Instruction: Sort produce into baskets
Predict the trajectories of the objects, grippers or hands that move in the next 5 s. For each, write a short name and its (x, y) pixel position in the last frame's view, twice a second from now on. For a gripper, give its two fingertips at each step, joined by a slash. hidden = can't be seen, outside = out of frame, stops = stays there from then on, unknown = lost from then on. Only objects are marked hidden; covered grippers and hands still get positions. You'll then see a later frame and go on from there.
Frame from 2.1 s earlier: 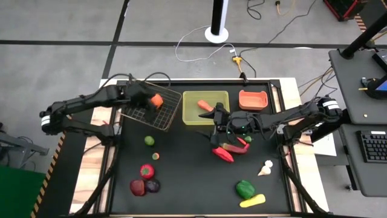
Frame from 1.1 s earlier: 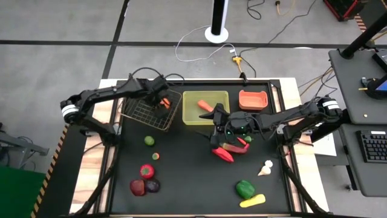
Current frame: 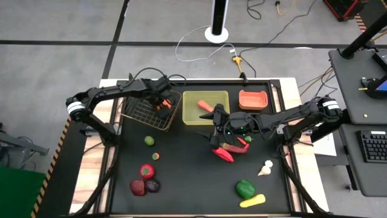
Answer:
left gripper: (161, 110)/(170, 101) (158, 114)/(174, 100) (154, 111)/(164, 94) (152, 124)/(164, 108) (149, 137)/(164, 121) (147, 150)/(164, 135) (146, 149)/(162, 136) (144, 148)/(160, 137) stops
right gripper: (199, 116)/(197, 132) (199, 116)/(197, 132) (202, 119)/(200, 133) (211, 123)/(209, 137) (221, 127)/(219, 141) (230, 131)/(229, 145) (234, 132)/(233, 145) (239, 133)/(238, 146) (242, 134)/(241, 146) (245, 135)/(244, 145) (247, 136)/(245, 143)

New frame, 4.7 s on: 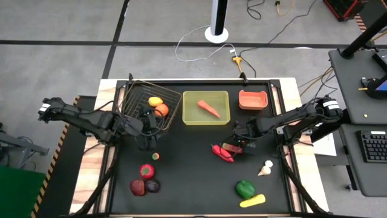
left gripper: (143, 147)/(159, 137) (143, 147)/(159, 137) (144, 148)/(161, 137) (145, 149)/(164, 136) (145, 150)/(166, 136) (145, 150)/(167, 135) (146, 150)/(167, 135) (146, 150)/(167, 135) (146, 150)/(167, 136) (147, 151)/(167, 137) (150, 153)/(167, 139)
right gripper: (246, 135)/(244, 145) (247, 137)/(246, 142) (242, 132)/(241, 138) (233, 124)/(232, 130) (227, 116)/(225, 122) (232, 110)/(230, 115) (237, 104)/(235, 109) (241, 99)/(239, 104) (241, 98)/(238, 106) (238, 99)/(236, 109) (231, 113)/(229, 124)

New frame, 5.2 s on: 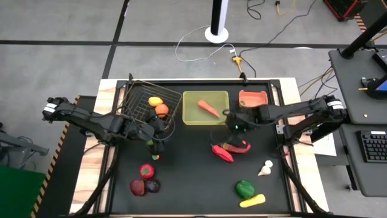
long dark red chili pepper: (235, 148) (235, 148) hidden hidden hidden (229, 144) (220, 128) (217, 105) (216, 106) stops
right gripper: (230, 121)/(229, 133) (230, 138)/(230, 151) (232, 143)/(233, 154) (233, 145)/(234, 152) (233, 145)/(234, 152) (230, 141)/(230, 148) (219, 125)/(218, 132) (218, 102)/(215, 108) (218, 104)/(215, 109) (218, 105)/(214, 110) (221, 104)/(212, 112)

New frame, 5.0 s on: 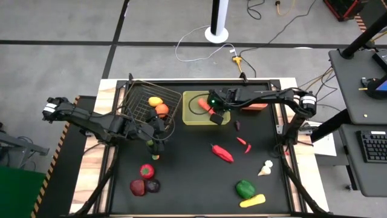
left gripper: (150, 153)/(167, 139) (149, 157)/(167, 144) (141, 167)/(160, 157) (133, 175)/(152, 166) (131, 180)/(151, 171) (135, 183)/(155, 172) (138, 183)/(157, 172) (139, 182)/(157, 171) stops
right gripper: (221, 104)/(212, 112) (221, 103)/(212, 112) (219, 103)/(211, 113) (214, 105)/(209, 117) (211, 112)/(207, 125) (209, 116)/(207, 130) stops

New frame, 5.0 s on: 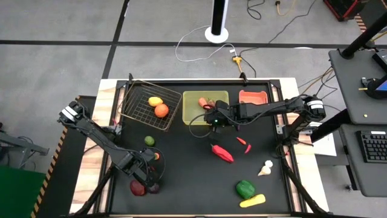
red tomato: (147, 171) (147, 171) (147, 171) (147, 171) (146, 170) (146, 170) (146, 170) (146, 170) (147, 163) (148, 157) hidden
left gripper: (140, 180)/(157, 170) (140, 180)/(157, 170) (140, 180)/(157, 170) (140, 179)/(156, 169) (139, 179)/(156, 169) (138, 179)/(155, 168) (140, 178)/(154, 169) (141, 176)/(154, 168) (142, 169)/(154, 161) (143, 163)/(155, 154) (146, 139)/(156, 129)

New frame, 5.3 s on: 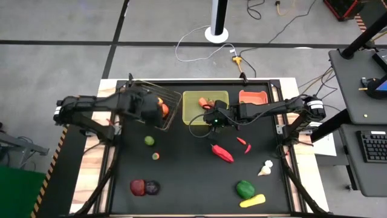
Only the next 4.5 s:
left gripper: (149, 119)/(157, 108) (146, 111)/(153, 100) (142, 112)/(151, 103) (141, 114)/(153, 105) (139, 113)/(155, 102) (140, 113)/(154, 100) (142, 122)/(154, 107) (144, 136)/(157, 123) (146, 139)/(159, 126) (150, 138)/(163, 125)
right gripper: (207, 117)/(206, 131) (207, 117)/(206, 131) (207, 117)/(206, 131) (207, 117)/(206, 131) (207, 117)/(206, 131) (208, 120)/(207, 134) (213, 127)/(213, 140) (227, 134)/(227, 147) (236, 135)/(235, 147) (240, 136)/(239, 147)

